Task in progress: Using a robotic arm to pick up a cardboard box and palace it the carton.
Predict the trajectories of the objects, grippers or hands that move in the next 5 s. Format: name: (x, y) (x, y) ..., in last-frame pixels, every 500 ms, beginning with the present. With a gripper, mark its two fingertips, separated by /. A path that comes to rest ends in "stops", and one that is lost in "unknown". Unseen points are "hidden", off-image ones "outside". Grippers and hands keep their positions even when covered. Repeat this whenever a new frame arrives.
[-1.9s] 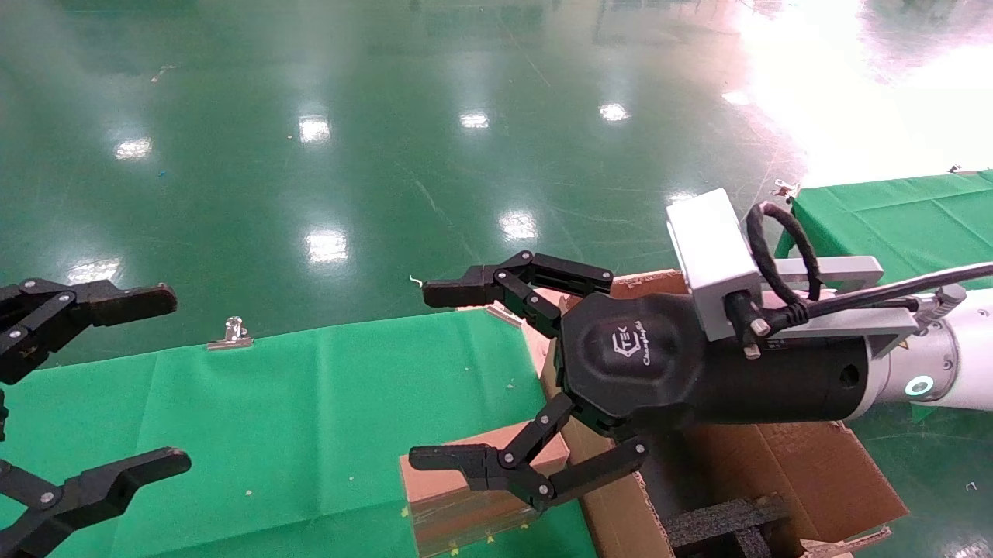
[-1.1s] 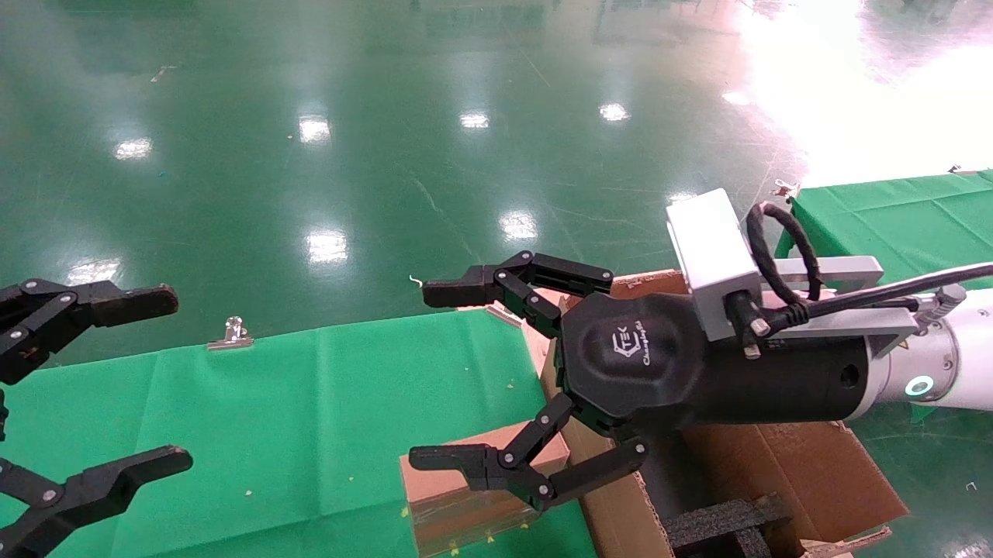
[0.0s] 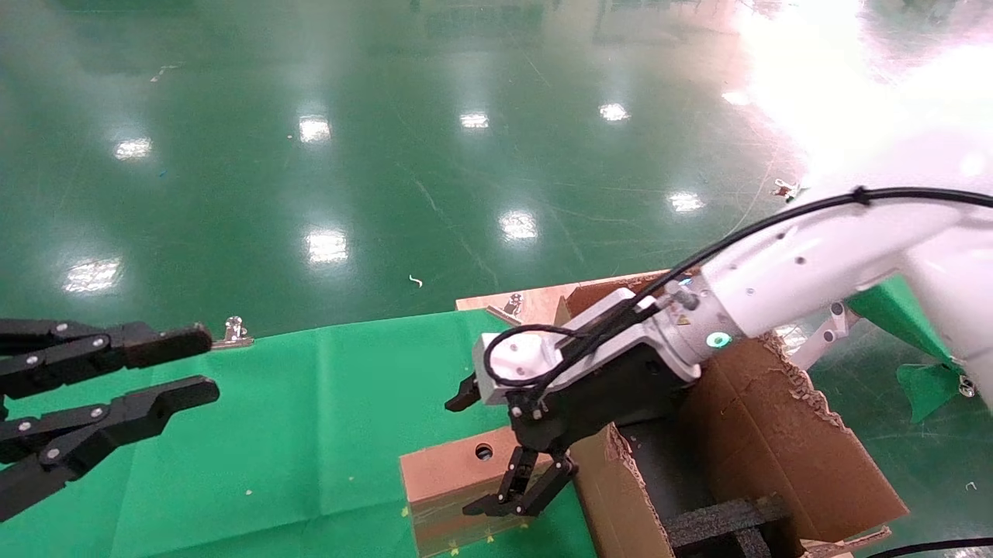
small cardboard box: (482, 488) (482, 488) (482, 489) (482, 491) (482, 493) (477, 455) (472, 334) (566, 280) (725, 302) (760, 327) (787, 383)
robot's left gripper: (131, 395)/(125, 350) (133, 377)/(131, 366) (132, 375)/(131, 367) (132, 387)/(128, 355) (123, 421)/(112, 331) (106, 450)/(91, 315) (100, 458)/(85, 312) stops
robot's right gripper: (472, 496)/(455, 416) (499, 495)/(471, 426) (499, 495)/(467, 430) (495, 494)/(465, 433) (487, 487)/(467, 446) (477, 442)/(466, 418) (470, 295)/(459, 268) (565, 244)/(555, 216) (725, 281)/(721, 256) (763, 310)/(769, 291) (791, 345)/(804, 334)

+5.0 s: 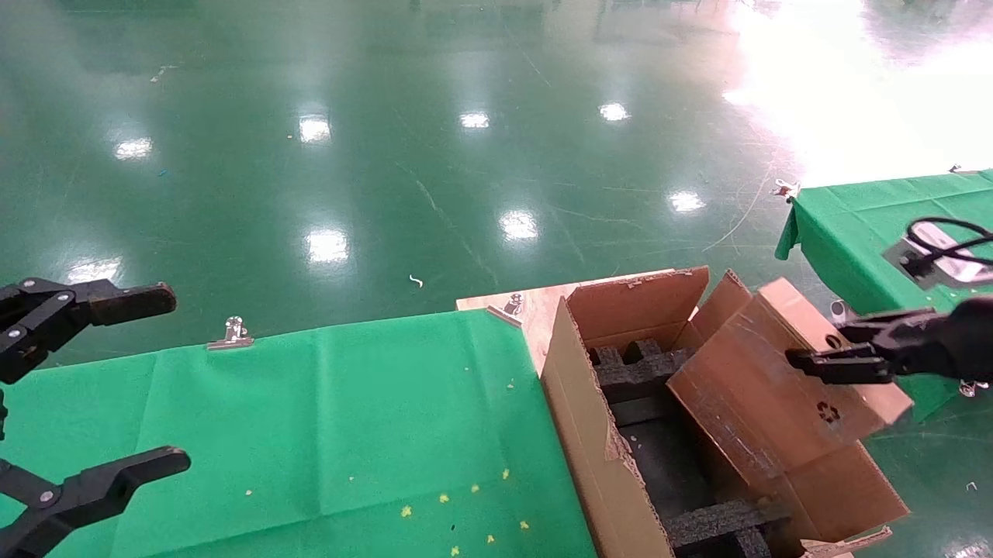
small cardboard box: (787, 383) (788, 387) (795, 396) (802, 405) (795, 399) (790, 398) (788, 406) (781, 413) (768, 420) (755, 427) (749, 434)
robot's right gripper: (791, 345)/(804, 334) (794, 358)/(809, 348) (800, 363)/(815, 355) (806, 364)/(823, 357) (793, 355)/(811, 350) (790, 357)/(807, 353) (795, 375)/(812, 370) (779, 389)/(795, 384) (761, 398)/(777, 393) (749, 406)/(763, 401) (740, 421)/(753, 415)

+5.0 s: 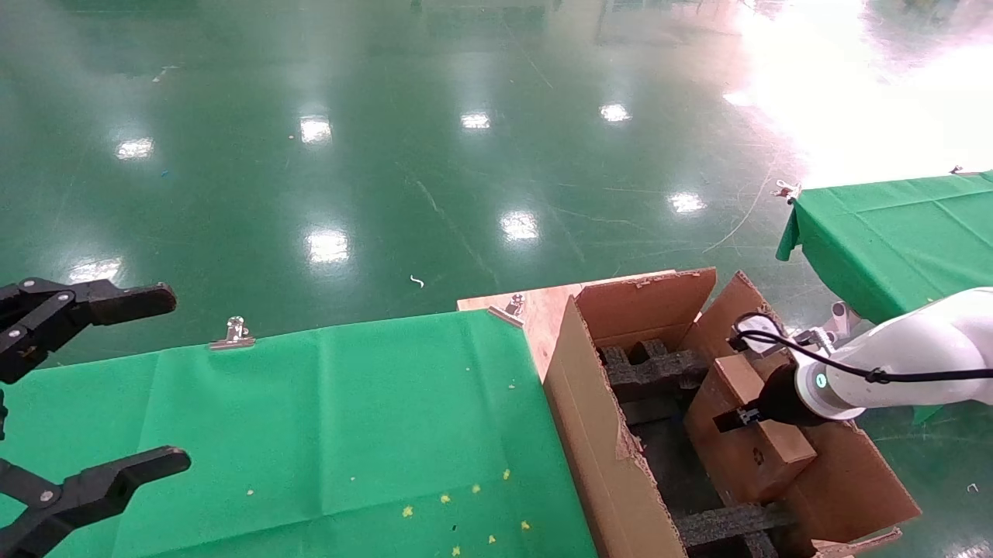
small cardboard box: (749, 434) (748, 443) (746, 432) (741, 421) (739, 428) (738, 436) (731, 439) (720, 446) stops
robot's right gripper: (740, 421)/(753, 415) (737, 434)/(749, 429) (735, 392)/(748, 386) (734, 394)/(746, 389) (730, 423)/(742, 417) (725, 424)/(738, 418) (721, 418)/(743, 408) (695, 360)/(735, 344) (600, 247)/(649, 233) (557, 231)/(608, 217) (505, 274)/(551, 251)

